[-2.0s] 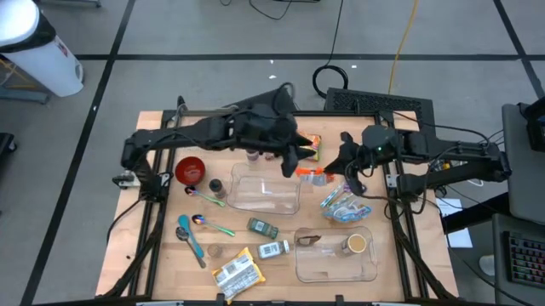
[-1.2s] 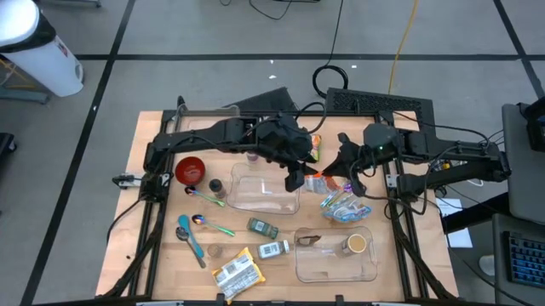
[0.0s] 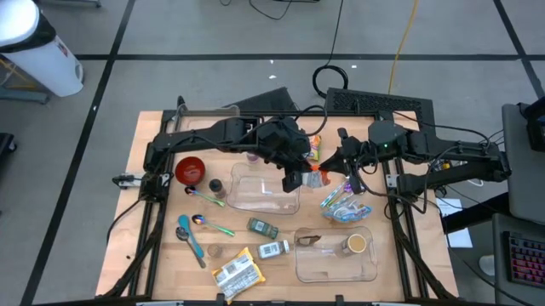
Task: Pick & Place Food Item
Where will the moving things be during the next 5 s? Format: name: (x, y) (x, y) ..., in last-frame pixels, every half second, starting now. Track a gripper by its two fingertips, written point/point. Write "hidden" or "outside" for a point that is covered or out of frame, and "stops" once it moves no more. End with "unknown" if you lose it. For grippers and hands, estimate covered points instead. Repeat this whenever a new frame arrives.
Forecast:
orange and clear snack pouch: (315, 177) (315, 178) (293, 152) (233, 112) (201, 103) (198, 115) (190, 116) (186, 117) (193, 119) (187, 124) (186, 124)
robot's left gripper: (311, 168)/(312, 171) (313, 171)/(313, 171) (294, 146)/(295, 146) (227, 98)/(227, 98) (186, 86)/(186, 86) (191, 106)/(191, 106) (193, 115)/(193, 115) (182, 108)/(182, 108) (189, 112)/(189, 112) (187, 121)/(187, 120) (184, 121)/(184, 121)
robot's right gripper: (318, 167)/(318, 167) (318, 167)/(318, 166) (327, 155)/(328, 145) (336, 149)/(337, 140) (328, 151)/(330, 142) (311, 152)/(314, 143) (296, 154)/(298, 146) (290, 151)/(292, 143) (291, 142)/(294, 134) stops

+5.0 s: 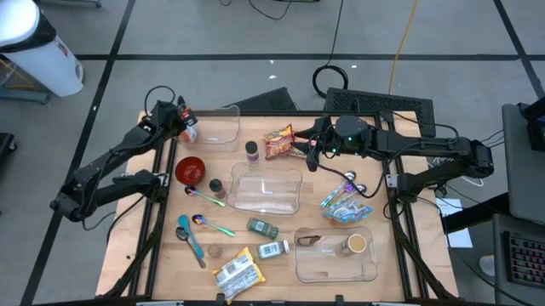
robot's left gripper: (184, 121)/(184, 121) (179, 123)/(180, 123) (175, 124)/(179, 122) (173, 124)/(179, 121) (170, 113)/(176, 110) (194, 108)/(197, 108) (215, 126)/(216, 129) (229, 146)/(231, 149) stops

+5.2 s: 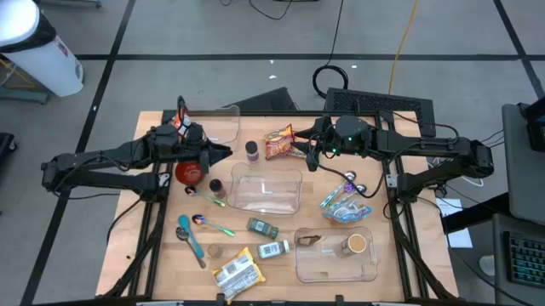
robot's left gripper: (232, 149)/(233, 153) (230, 151)/(231, 159) (230, 150)/(232, 158) (231, 131)/(230, 135) (233, 126)/(232, 131) (254, 134)/(252, 142) (248, 126)/(254, 141) (252, 128)/(257, 145) (251, 128)/(257, 148) (252, 136)/(258, 154) (252, 135)/(256, 153)
robot's right gripper: (291, 142)/(294, 134) (291, 142)/(294, 135) (291, 142)/(294, 134) (291, 142)/(294, 134) (291, 142)/(294, 134) (291, 142)/(294, 134) (299, 134)/(302, 126) (303, 128)/(307, 120) (304, 130)/(308, 123) stops

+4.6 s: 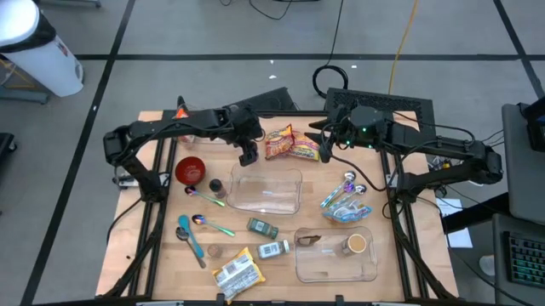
purple-label spice jar: hidden hidden hidden hidden (252, 150) (254, 142) (259, 143) (272, 156) (277, 162) (280, 160) (282, 159)
robot's left gripper: (253, 137)/(258, 155) (251, 136)/(256, 153) (251, 138)/(255, 154) (251, 141)/(254, 151) (250, 142)/(254, 151) (254, 129)/(257, 139) (258, 132)/(260, 143) (269, 143)/(271, 155) (276, 147)/(277, 159) (278, 148)/(279, 160) (283, 147)/(283, 159)
robot's right gripper: (305, 133)/(309, 125) (305, 133)/(309, 126) (306, 134)/(309, 127) (306, 134)/(309, 127) (306, 134)/(309, 127) (306, 135)/(309, 128) (303, 148)/(305, 140) (290, 160)/(292, 148) (276, 176)/(277, 161) (269, 171)/(270, 156) (269, 170)/(270, 158)

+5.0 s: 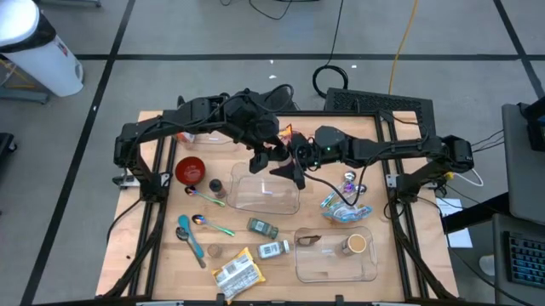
purple-label spice jar: (282, 159) (282, 159) (282, 158) (292, 139) (311, 111) (313, 110) (315, 108) (318, 105) (319, 105) (320, 107) (312, 110)
robot's left gripper: (283, 147)/(283, 159) (283, 146)/(283, 160) (283, 143)/(283, 159) (273, 123)/(275, 139) (273, 116)/(276, 131) (295, 126)/(296, 141) (309, 122)/(310, 136) (312, 115)/(313, 131) (315, 120)/(316, 131) (315, 121)/(315, 132) (306, 119)/(307, 129)
robot's right gripper: (269, 170)/(270, 158) (270, 169)/(270, 160) (270, 169)/(270, 161) (274, 154)/(274, 146) (290, 121)/(291, 113) (291, 120)/(291, 112) (293, 118)/(292, 110) (297, 114)/(296, 106) (298, 113)/(297, 105) (298, 114)/(297, 104) (312, 108)/(311, 96)

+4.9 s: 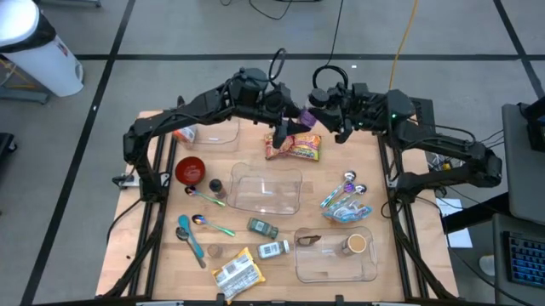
purple-label spice jar: (313, 108) (304, 126) (301, 133) (301, 134) (301, 135) (301, 136) (302, 135) (305, 133) (308, 132) (303, 143) (297, 152)
robot's left gripper: (309, 118)/(309, 129) (296, 134)/(297, 145) (294, 136)/(295, 147) (293, 137)/(294, 148) (293, 139)/(294, 150) (293, 140)/(294, 150) (294, 140)/(295, 152) (296, 133)/(296, 147) (299, 132)/(299, 145) (303, 130)/(304, 145) (305, 123)/(306, 141)
robot's right gripper: (309, 107)/(309, 95) (314, 125)/(311, 113) (309, 132)/(305, 122) (308, 133)/(305, 124) (308, 135)/(305, 124) (306, 136)/(304, 125) (308, 136)/(306, 126) (321, 135)/(318, 124) (318, 134)/(315, 123) (315, 137)/(312, 127) (307, 147)/(304, 137)

